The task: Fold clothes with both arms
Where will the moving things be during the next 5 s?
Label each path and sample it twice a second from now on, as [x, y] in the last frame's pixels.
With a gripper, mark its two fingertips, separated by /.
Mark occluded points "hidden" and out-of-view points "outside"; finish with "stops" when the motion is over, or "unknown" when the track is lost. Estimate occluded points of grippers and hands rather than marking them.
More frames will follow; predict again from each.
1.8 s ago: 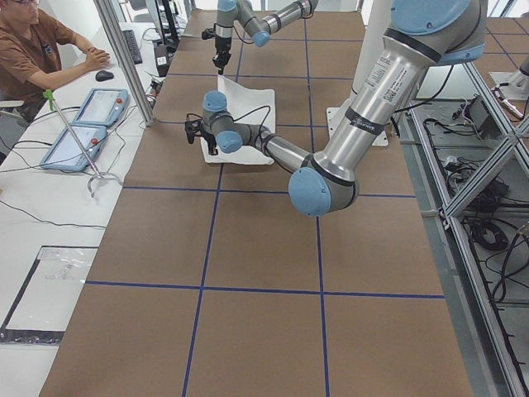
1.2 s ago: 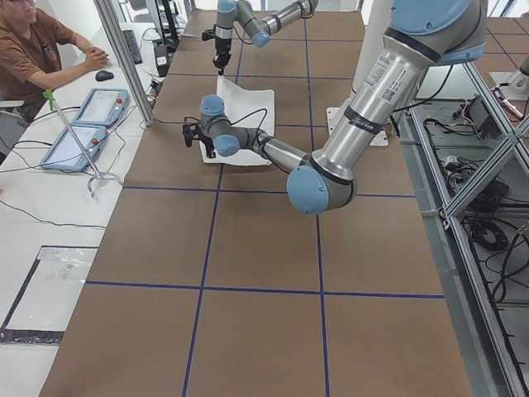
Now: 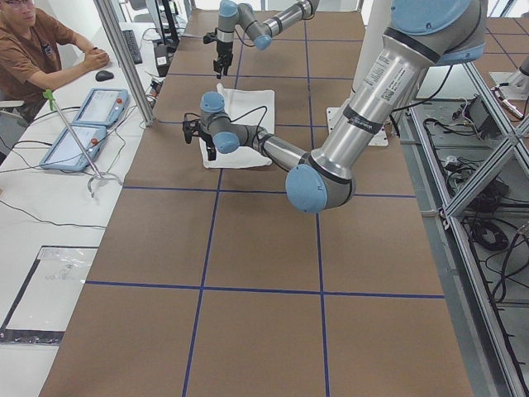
white cloth: [239, 127] [239, 127] [239, 127] [239, 127] [239, 127] [240, 126] [250, 121] [270, 111] [290, 101] stops
robot's left gripper: [211, 159]/[208, 142] [211, 160]/[208, 142] [210, 156]/[207, 138] [209, 156]/[206, 138] [209, 156]/[206, 138] [209, 156]/[206, 138] [208, 156]/[205, 138] [207, 155]/[204, 137] [207, 153]/[204, 135] [209, 148]/[207, 130] [241, 132]/[236, 113]
robot's right gripper: [220, 79]/[225, 75] [228, 80]/[236, 74] [259, 85]/[265, 78] [270, 94]/[275, 86] [269, 98]/[274, 91] [270, 95]/[270, 94] [275, 82]/[275, 82] [301, 70]/[301, 70] [335, 76]/[335, 75] [322, 83]/[324, 76] [282, 72]/[287, 67]

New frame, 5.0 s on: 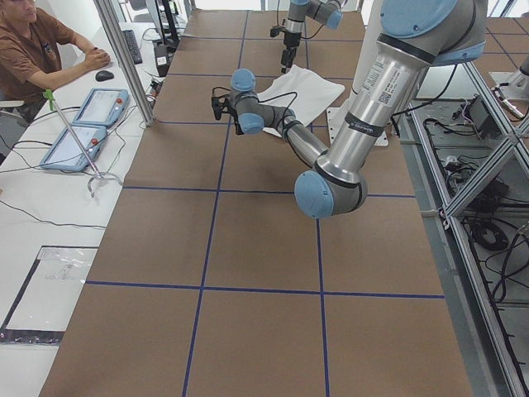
white cloth: [291, 101] [291, 101] [291, 101] [291, 101] [291, 101] [291, 101] [288, 102] [278, 108] [261, 116] [250, 120] [244, 123]
robot's left gripper: [238, 133]/[233, 114] [274, 128]/[268, 111] [291, 132]/[284, 117] [294, 138]/[287, 123] [292, 140]/[285, 126] [289, 139]/[286, 132] [286, 135]/[285, 134] [264, 139]/[264, 138] [226, 145]/[226, 144] [198, 137]/[198, 136] [190, 133]/[190, 127]
robot's right gripper: [284, 73]/[290, 68] [263, 59]/[269, 56] [259, 57]/[266, 55] [259, 58]/[266, 55] stops

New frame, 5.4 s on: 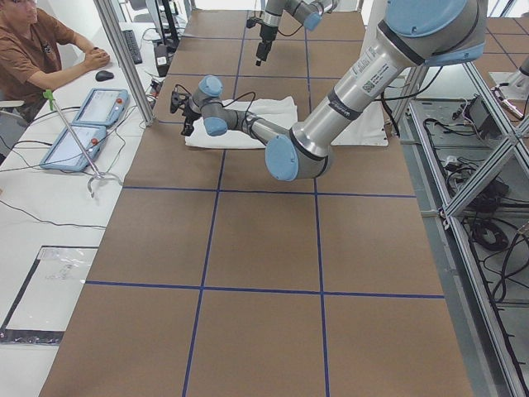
robot's left gripper: [183, 133]/[185, 118] [198, 138]/[200, 119] [206, 135]/[207, 117] [208, 138]/[209, 120] [207, 139]/[208, 120] [207, 138]/[208, 119] [207, 137]/[208, 118] [207, 136]/[209, 117] [207, 133]/[209, 114] stops
robot's right gripper: [258, 65]/[264, 61] [257, 79]/[259, 72] [268, 96]/[267, 87] [277, 103]/[272, 94] [278, 104]/[274, 97] [277, 102]/[276, 101] [278, 103]/[278, 102] [278, 102]/[278, 102] [281, 96]/[281, 96] [283, 95]/[282, 93] [281, 95]/[277, 87]

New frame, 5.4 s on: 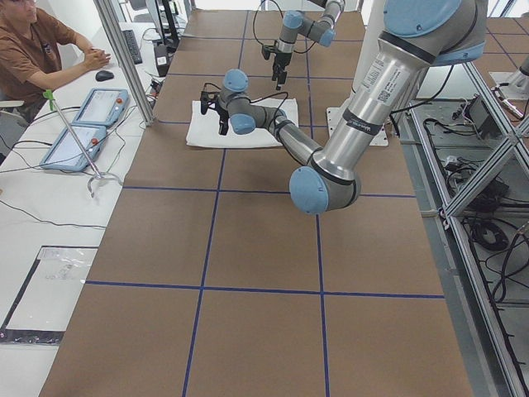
robot's left gripper: [221, 133]/[221, 114] [257, 138]/[253, 120] [290, 146]/[283, 130] [299, 144]/[292, 129] [300, 145]/[293, 131] [299, 145]/[292, 133] [297, 144]/[291, 134] [296, 143]/[292, 136] [295, 142]/[293, 137] stops
robot's right gripper: [278, 90]/[274, 81] [277, 84]/[275, 77] [275, 83]/[274, 75] [274, 82]/[274, 75] [273, 81]/[273, 74] [273, 81]/[273, 74] [272, 81]/[272, 74] [272, 81]/[272, 74] [272, 81]/[272, 74] [273, 83]/[277, 75] [285, 93]/[293, 85]

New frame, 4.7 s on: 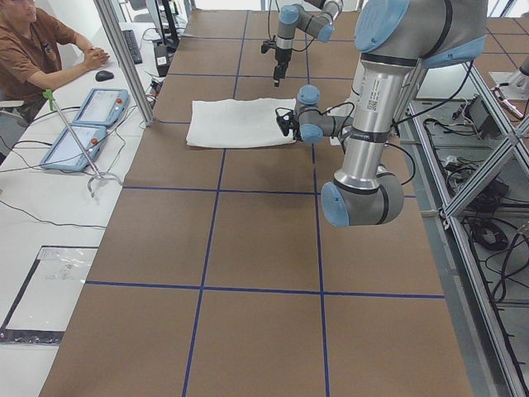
robot's right gripper: [277, 86]/[283, 78] [288, 96]/[298, 88] [290, 103]/[300, 95] [291, 108]/[301, 99] stops

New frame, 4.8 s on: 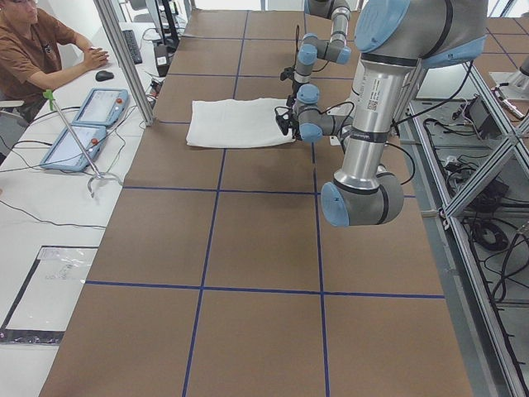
white cloth: [243, 123] [243, 123] [243, 123] [243, 123] [244, 122] [245, 122] [245, 121] [247, 121] [261, 122] [265, 122] [268, 123]
robot's left gripper: [294, 138]/[294, 137] [294, 138]/[293, 137] [294, 138]/[294, 137] [294, 138]/[294, 138] [294, 139]/[293, 138] [294, 139]/[293, 138] [294, 138]/[293, 137] [296, 132]/[295, 131] [314, 120]/[314, 119] [326, 110]/[325, 109] [304, 103]/[303, 103]
robot's right gripper: [291, 110]/[300, 101] [292, 110]/[299, 103] [292, 110]/[299, 103] [292, 110]/[298, 105] [292, 110]/[297, 105] [294, 108]/[295, 107] [293, 107]/[294, 107] [294, 103]/[294, 103] [310, 97]/[311, 97] [322, 90]/[322, 90] [298, 85]/[298, 84]

